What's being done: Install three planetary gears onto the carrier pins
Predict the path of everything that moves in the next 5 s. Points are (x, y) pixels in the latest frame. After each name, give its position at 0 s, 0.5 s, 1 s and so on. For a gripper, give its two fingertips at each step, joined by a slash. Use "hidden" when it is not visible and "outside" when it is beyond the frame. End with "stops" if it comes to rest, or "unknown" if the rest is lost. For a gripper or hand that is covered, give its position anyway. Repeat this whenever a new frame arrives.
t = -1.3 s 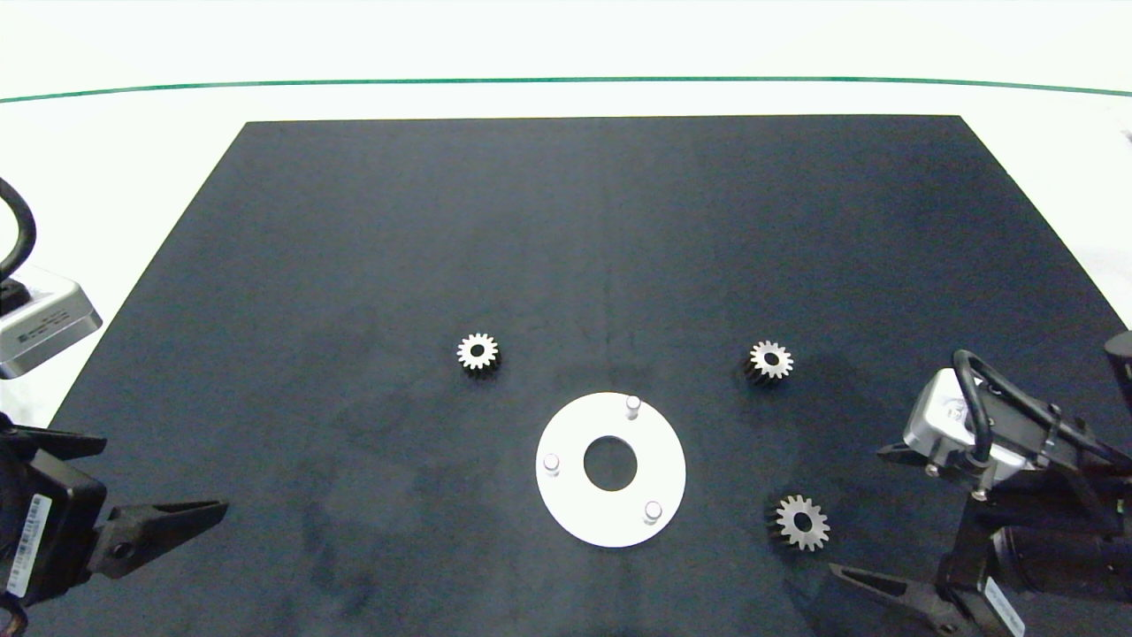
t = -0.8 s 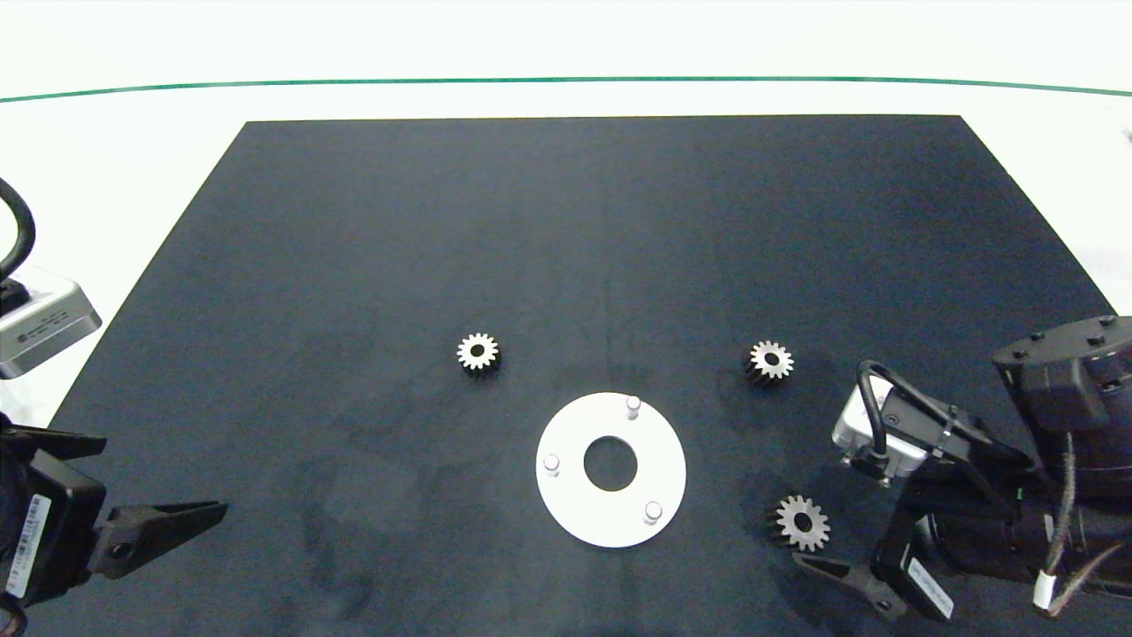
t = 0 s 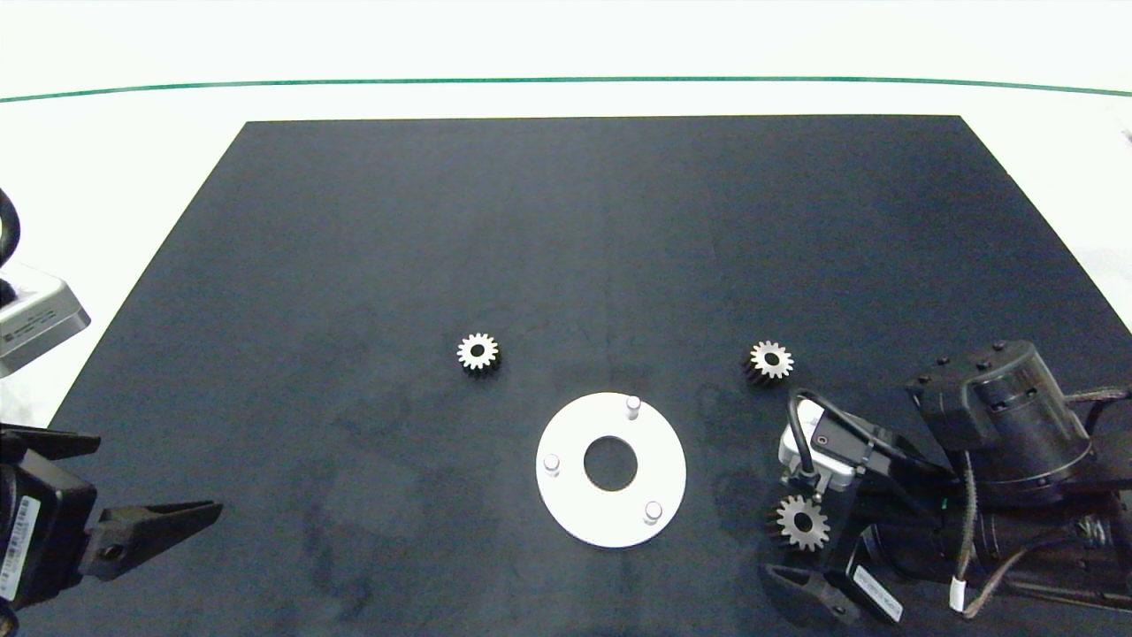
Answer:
small silver gear: (798, 522) (798, 522) (798, 522) (798, 522) (798, 524) (798, 522) (779, 492) (722, 493) (693, 502) (668, 509) (659, 509)
robot's left gripper: (86, 444)/(209, 503) (81, 443)/(205, 503) (81, 443)/(205, 503) (81, 443)/(205, 503) (80, 443)/(204, 503) (80, 443)/(204, 503) (80, 444)/(204, 504) (79, 443)/(204, 503) (26, 430)/(161, 489) outside/(138, 488) outside/(136, 490)
robot's right gripper: (776, 552)/(821, 464) (781, 547)/(819, 472) (787, 539)/(818, 480) (792, 536)/(815, 490) (794, 535)/(809, 503) (799, 523)/(808, 506) (780, 486)/(787, 474) (725, 490)/(731, 478) (692, 502)/(697, 489) (672, 505)/(677, 492) (662, 502)/(668, 489)

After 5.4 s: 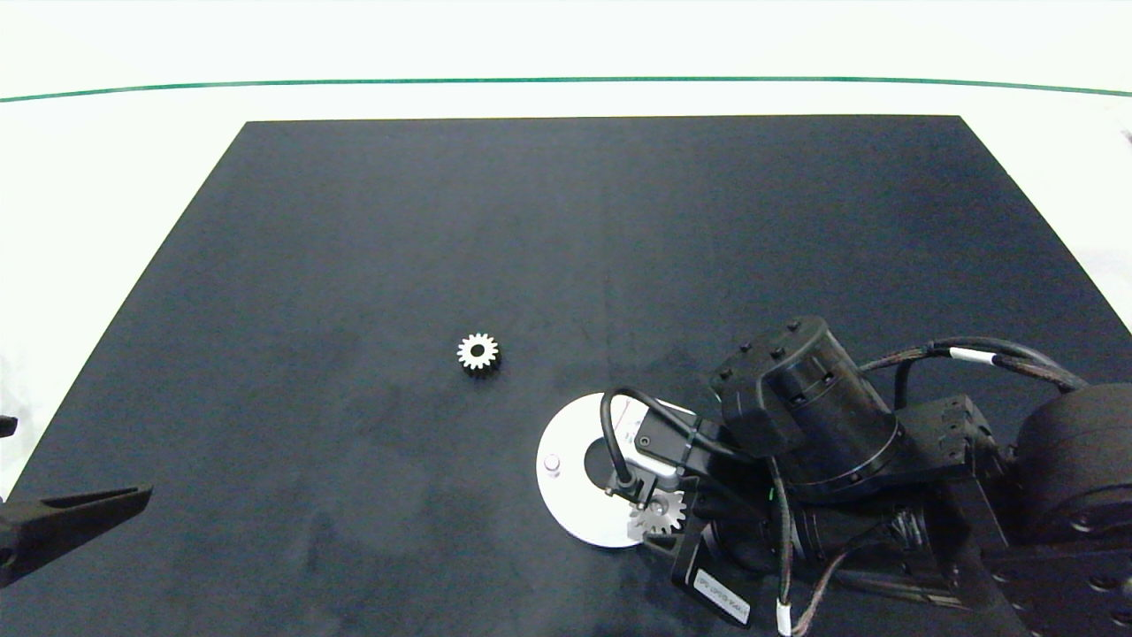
robot's right gripper: (661, 506)/(666, 493) (661, 510)/(667, 497) (645, 559)/(693, 448) (655, 560)/(703, 448) (694, 539)/(748, 426) (737, 459)/(804, 367) (769, 387)/(848, 317) (780, 353)/(865, 295) (781, 347)/(866, 297) (781, 356)/(865, 305) (773, 360)/(854, 311)

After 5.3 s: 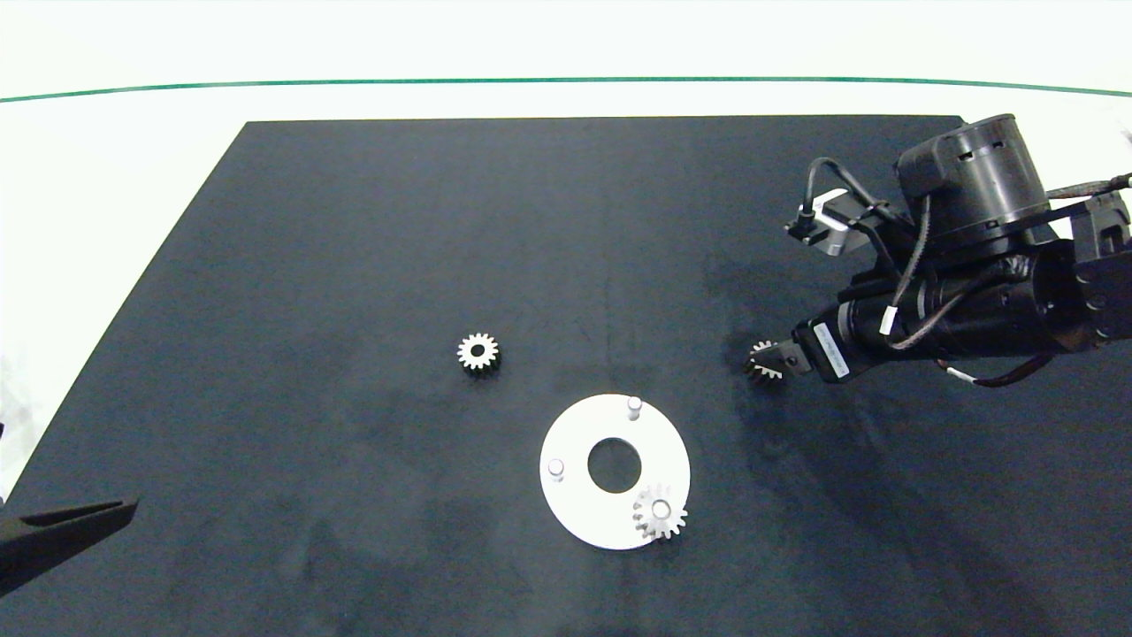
small silver gear: (769, 361) (769, 361) (769, 361) (769, 361) (769, 361) (769, 361) (769, 361) (763, 362) (748, 363) (734, 364) (698, 372)
robot's left gripper: outside/(122, 503) outside/(121, 503) outside/(120, 503) outside/(119, 503) outside/(116, 503) outside/(109, 503) outside/(107, 510) outside/(107, 509) outside/(106, 509) outside/(104, 510) outside/(99, 516)
robot's right gripper: (765, 348)/(847, 304) (757, 357)/(836, 316) (756, 369)/(834, 328) (743, 365)/(820, 327) (743, 371)/(813, 339) (746, 374)/(804, 348) (750, 363)/(795, 343) (759, 362)/(792, 348) (766, 365)/(787, 356) (751, 362)/(766, 353) (678, 369)/(693, 358)

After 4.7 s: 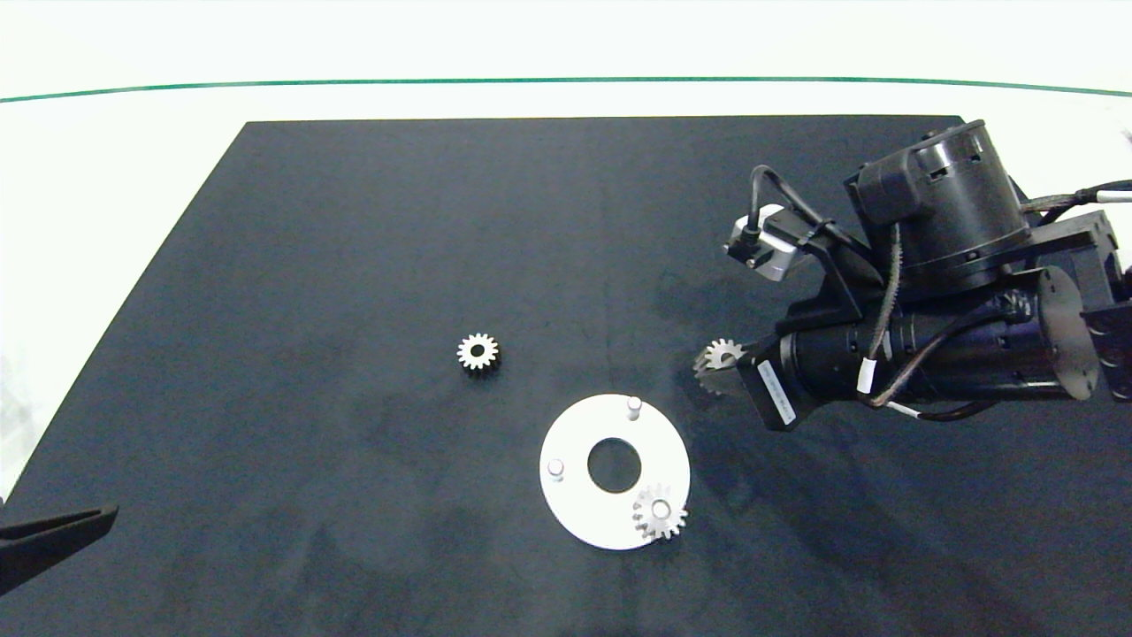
small silver gear: (722, 366) (677, 378) (638, 388) (636, 394) (633, 402) (634, 408) (636, 410) (639, 413) stops
robot's right gripper: (723, 362)/(738, 352) (647, 374)/(661, 363) (635, 386)/(650, 375) (634, 391)/(648, 380) (629, 399)/(644, 388) (631, 409)/(650, 394) (610, 437)/(681, 377) (621, 431)/(695, 369) (646, 387)/(723, 335) stops

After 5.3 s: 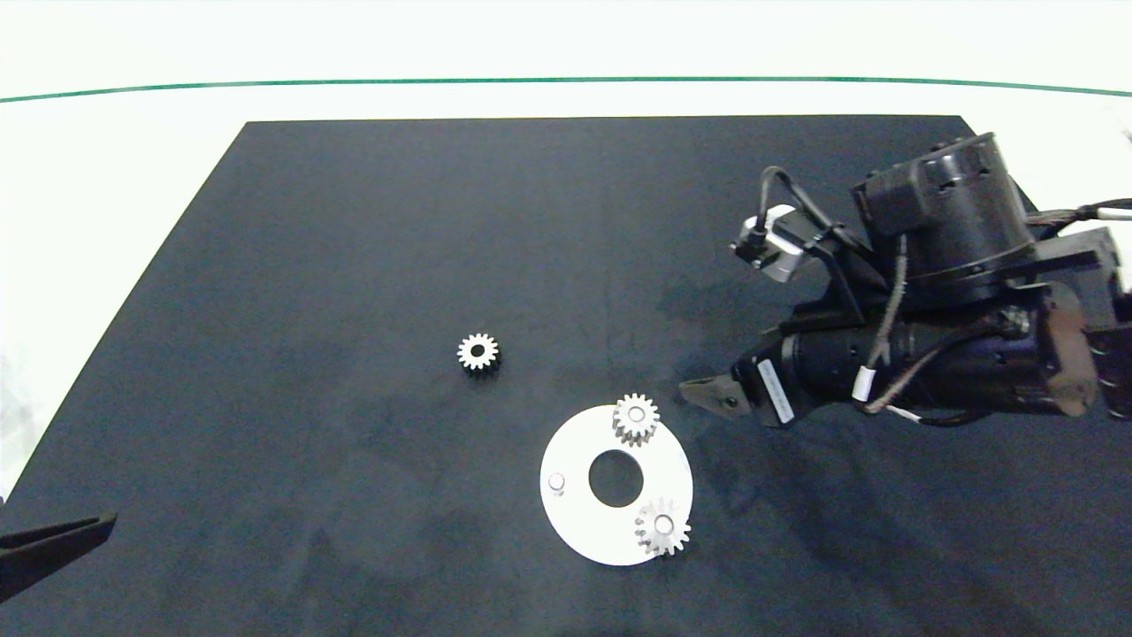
robot's left gripper: outside/(98, 518) (89, 354)/(220, 401) (324, 322)/(416, 383) (420, 309)/(497, 370) (434, 303)/(507, 355) (442, 321)/(514, 367) (446, 323)/(517, 366) (445, 333)/(506, 367) (440, 339)/(490, 366) (447, 338)/(487, 360) (455, 341)/(482, 356)
robot's right gripper: (686, 378)/(765, 329) (846, 386)/(939, 339) (958, 357)/(1053, 294) (1005, 360)/(1103, 290) (1007, 362)/(1105, 291) (1004, 362)/(1103, 291) (1008, 362)/(1107, 291) (1005, 366)/(1103, 294) stops

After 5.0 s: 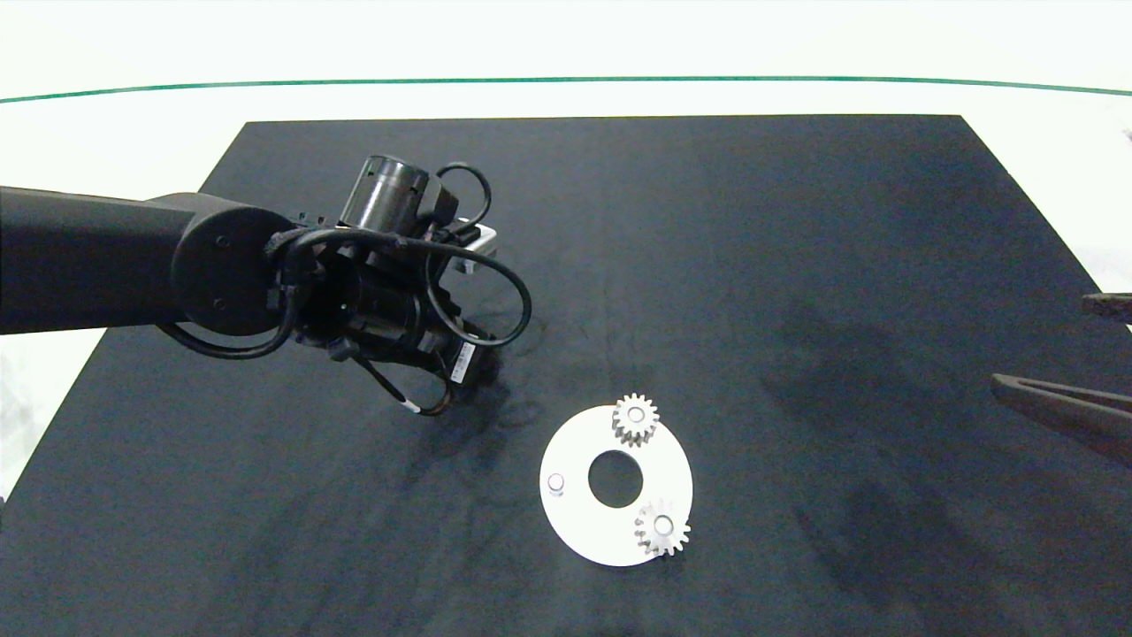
small silver gear: hidden hidden hidden (472, 447) (525, 464) (552, 457) (550, 469) (550, 474) stops
robot's left gripper: (455, 341)/(482, 356) (465, 348)/(482, 357) (424, 354)/(438, 362) (445, 459)/(459, 475) (514, 450)/(528, 466) (545, 449)/(558, 465) (540, 462)/(552, 478) (540, 464)/(552, 481) (545, 466)/(556, 483) stops
robot's right gripper: (1000, 368)/(1098, 296) (1000, 368)/(1098, 297) (1009, 372)/(1107, 299) (1021, 373)/(1119, 296) (1044, 368)/outside (1052, 369)/outside (1058, 368)/outside (1063, 367)/outside (1063, 365)/outside (1072, 361)/outside (1074, 361)/outside

